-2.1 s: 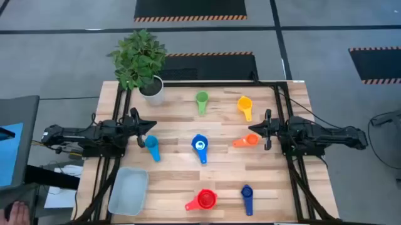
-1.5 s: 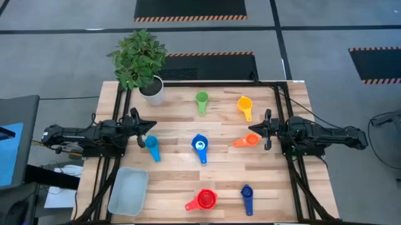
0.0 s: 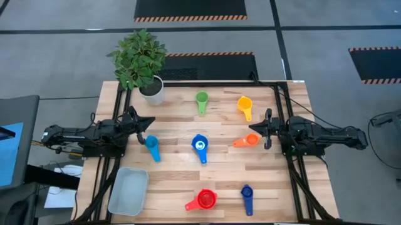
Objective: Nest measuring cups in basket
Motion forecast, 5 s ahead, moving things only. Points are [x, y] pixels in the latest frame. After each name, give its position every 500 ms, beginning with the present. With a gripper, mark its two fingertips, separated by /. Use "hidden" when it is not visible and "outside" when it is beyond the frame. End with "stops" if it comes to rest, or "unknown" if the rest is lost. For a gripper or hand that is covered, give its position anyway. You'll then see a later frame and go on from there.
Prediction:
blue measuring cup: [200, 147] [200, 147] [200, 147] [200, 147] [200, 147] [200, 147] [200, 147] [200, 147] [200, 148] [198, 154] [198, 170]
robot's left gripper: [155, 118]/[155, 118] [159, 117]/[160, 119] [173, 120]/[175, 122] [188, 131]/[189, 135] [195, 142]/[195, 146] [199, 135]/[202, 140] [194, 133]/[197, 136] [194, 135]/[197, 138] [196, 139]/[196, 140] [201, 140]/[201, 140] [207, 163]/[207, 163]
robot's right gripper: [249, 126]/[249, 125] [254, 109]/[255, 108] [251, 116]/[252, 115] [246, 125]/[248, 123] [241, 135]/[242, 133] [239, 134]/[241, 132] [238, 136]/[240, 133] [237, 135]/[239, 132] [237, 135]/[239, 132] [238, 138]/[239, 136] [239, 139]/[241, 137]

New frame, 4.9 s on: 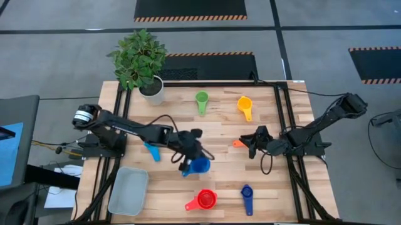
blue measuring cup: [198, 166] [200, 183] [201, 197] [202, 198] [203, 200] [202, 186] [202, 167] [201, 149] stops
red measuring cup: [203, 200] [203, 200] [203, 200] [203, 200] [204, 201] [203, 186] [202, 168] [202, 150] stops
robot's left gripper: [205, 157]/[205, 157] [211, 181]/[211, 181] [209, 187]/[208, 188] [209, 187]/[206, 194] [209, 185]/[207, 191] [207, 181]/[207, 184] [207, 155]/[207, 156] [202, 135]/[204, 139] [201, 122]/[204, 128] [194, 120]/[197, 125] [184, 119]/[187, 122]
robot's right gripper: [239, 139]/[241, 137] [239, 140]/[240, 138] [238, 143]/[240, 140] [237, 144]/[239, 141] [237, 144]/[239, 141] [237, 144]/[239, 141] [237, 143]/[239, 140] [235, 127]/[238, 124] [247, 101]/[253, 99] [249, 104]/[254, 102] [248, 105]/[249, 105]

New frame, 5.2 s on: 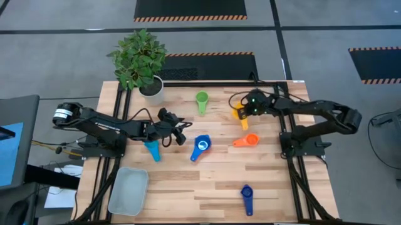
yellow measuring cup: [241, 115] [224, 123] [215, 120] [211, 119] [204, 121] [202, 123] [202, 128] [201, 137] [202, 143] [206, 147] [204, 146]
robot's left gripper: [185, 119]/[187, 122] [188, 118]/[190, 122] [193, 124]/[195, 128] [199, 129]/[201, 134] [204, 130]/[205, 134] [203, 131]/[203, 132] [205, 141]/[205, 141] [202, 152]/[202, 152] [201, 152]/[201, 152] [205, 156]/[205, 156] [201, 153]/[201, 153]
robot's right gripper: [242, 110]/[243, 109] [224, 120]/[225, 120] [218, 114]/[218, 114] [216, 113]/[216, 113] [208, 116]/[209, 116] [205, 119]/[206, 118] [212, 126]/[214, 122] [213, 123]/[215, 119] [213, 126]/[215, 122] stops

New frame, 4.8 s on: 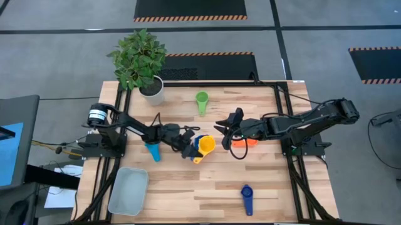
robot's left gripper: [203, 156]/[203, 156] [201, 154]/[201, 154] [200, 152]/[200, 153] [198, 154]/[198, 155] [191, 147]/[192, 149] [192, 142]/[193, 145] [194, 131]/[195, 134] [193, 120]/[194, 122] [192, 122]/[194, 124] [188, 120]/[189, 122] [188, 120]/[189, 122]
robot's right gripper: [214, 127]/[216, 123] [215, 127]/[217, 123] [215, 128]/[217, 123] [215, 128]/[217, 123] [215, 129]/[217, 123] [216, 118]/[220, 113] [217, 106]/[221, 104] [210, 102]/[213, 101] [206, 102]/[210, 99] [206, 100]/[210, 98] [207, 92]/[211, 91]

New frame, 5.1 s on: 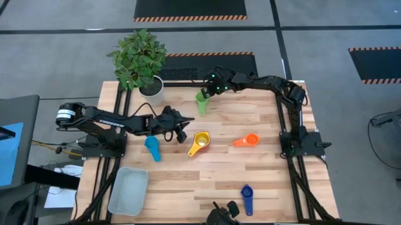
green measuring cup: [202, 101] [202, 102] [202, 105] [207, 105] [211, 112] [205, 132] [198, 141] stops
robot's left gripper: [188, 120]/[189, 122] [188, 120]/[189, 122] [188, 120]/[189, 122] [187, 121]/[188, 123] [186, 126]/[188, 129] [188, 123]/[189, 125] [186, 124]/[187, 127] [185, 125]/[186, 127] [184, 125]/[185, 127] [186, 133]/[187, 135] [193, 141]/[194, 144]
robot's right gripper: [206, 93]/[210, 92] [206, 95]/[209, 93] [206, 99]/[209, 98] [211, 100]/[212, 100] [215, 106]/[216, 106] [211, 127]/[212, 126] [203, 135]/[204, 135] [204, 136]/[207, 135] [206, 133]/[211, 131] [210, 150]/[213, 147] [200, 151]/[203, 149]

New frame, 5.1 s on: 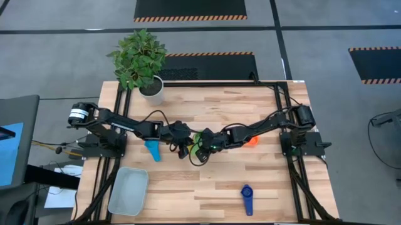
robot's left gripper: [193, 141]/[194, 143] [188, 133]/[189, 135] [189, 140]/[190, 142] [190, 142]/[191, 144] [191, 142]/[192, 144] [179, 134]/[179, 136] [155, 139]/[156, 141] [142, 136]/[148, 141] [147, 138]/[149, 141] [150, 139]/[150, 139] [157, 141]/[157, 141]
robot's right gripper: [198, 152]/[201, 149] [200, 157]/[202, 154] [198, 154]/[200, 152] [197, 152]/[199, 149] [197, 155]/[199, 153] [200, 149]/[202, 146] [206, 131]/[208, 128] [208, 131]/[210, 128] [208, 131]/[210, 128] [209, 131]/[210, 128] [215, 131]/[217, 128]

